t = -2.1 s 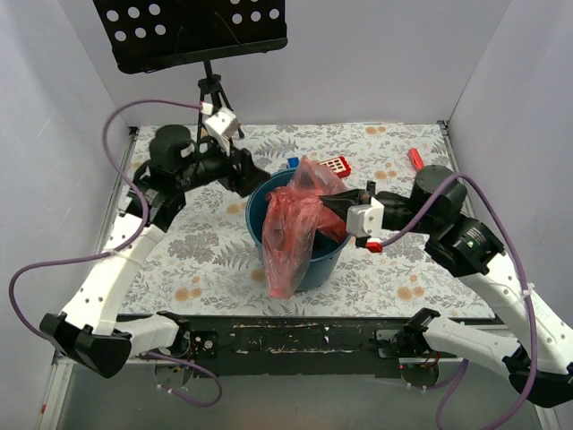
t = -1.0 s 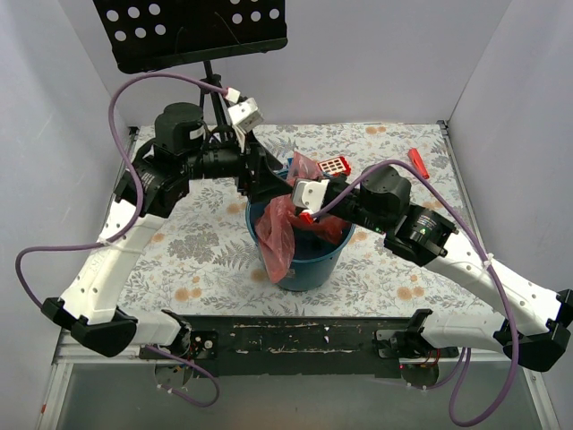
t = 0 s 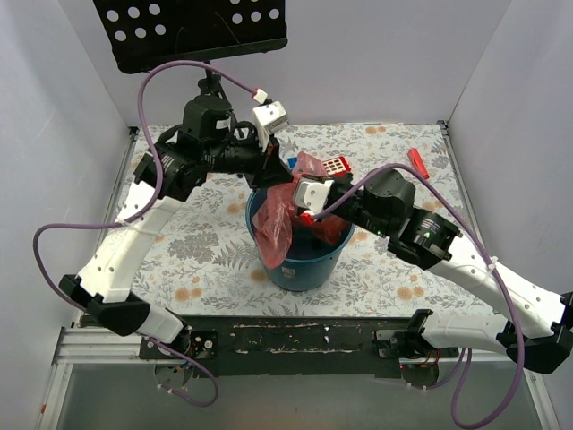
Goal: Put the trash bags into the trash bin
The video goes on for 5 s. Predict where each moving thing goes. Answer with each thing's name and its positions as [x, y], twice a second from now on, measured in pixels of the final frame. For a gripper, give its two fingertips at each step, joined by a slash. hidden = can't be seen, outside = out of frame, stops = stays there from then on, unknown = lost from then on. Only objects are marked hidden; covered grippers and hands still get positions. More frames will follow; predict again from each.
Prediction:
red translucent trash bag: [295, 210] [291, 215] [292, 215] [294, 213] [292, 213] [292, 213] [296, 213] [300, 214] [300, 229] [301, 240] [300, 230]
robot's left gripper: [293, 176]/[294, 178] [292, 185]/[292, 187] [290, 183]/[291, 184] [281, 180]/[286, 190] [275, 178]/[286, 196] [263, 184]/[267, 190] [268, 183]/[269, 184] [253, 197]/[254, 198] [236, 218]/[237, 219] [239, 209]/[240, 211] [240, 188]/[242, 190]
robot's right gripper: [302, 175]/[302, 175] [311, 196]/[315, 180] [302, 190]/[302, 190] [337, 201]/[338, 201] [300, 209]/[303, 190] [318, 197]/[318, 197] [289, 196]/[290, 189] [341, 226]/[341, 226] [354, 266]/[354, 266] [375, 268]/[377, 237] [315, 223]/[321, 186]

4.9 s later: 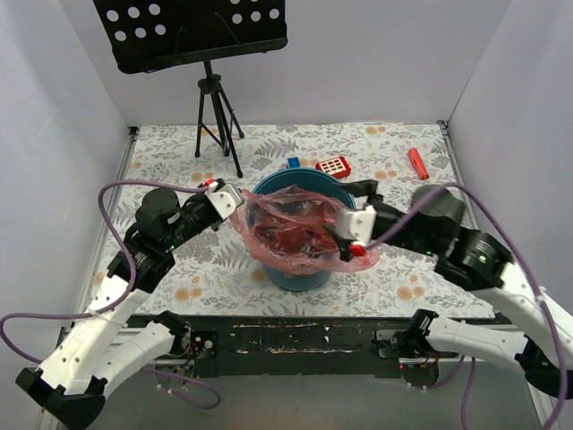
red translucent trash bag: [300, 232] [299, 216] [299, 200] [297, 205] [295, 213] [294, 217] [294, 217] [298, 217] [298, 220] [299, 223] [302, 226]
robot's left gripper: [241, 190]/[242, 191] [236, 175]/[238, 177] [240, 162]/[241, 163] [251, 197]/[252, 198] [233, 227]/[245, 247] [223, 203]/[237, 240] [243, 223]/[245, 243] [260, 242]/[260, 244] [269, 240]/[269, 242] [268, 230]/[268, 232] [261, 259]/[260, 261]
robot's right gripper: [321, 223]/[329, 185] [332, 182]/[332, 181] [347, 163]/[347, 163] [349, 192]/[349, 192] [360, 211]/[365, 204] [352, 201]/[357, 183] [332, 216]/[332, 213] [351, 214]/[351, 214] [326, 223]/[326, 192] [318, 226]/[316, 214] [348, 229]/[348, 229]

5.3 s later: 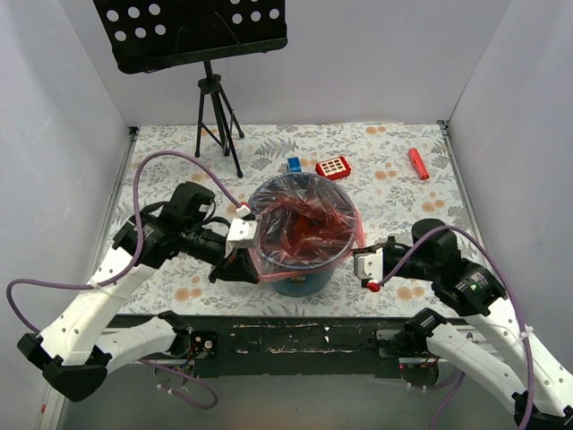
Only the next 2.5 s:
robot's left gripper: [260, 280]/[259, 282] [251, 276]/[252, 291] [236, 246]/[241, 266] [227, 152]/[239, 161] [198, 156]/[219, 170] [198, 149]/[230, 169]
robot's right gripper: [349, 251]/[349, 251] [351, 269]/[352, 252] [349, 217]/[354, 195] [295, 245]/[295, 245] [300, 259]/[300, 259] [299, 256]/[296, 234]

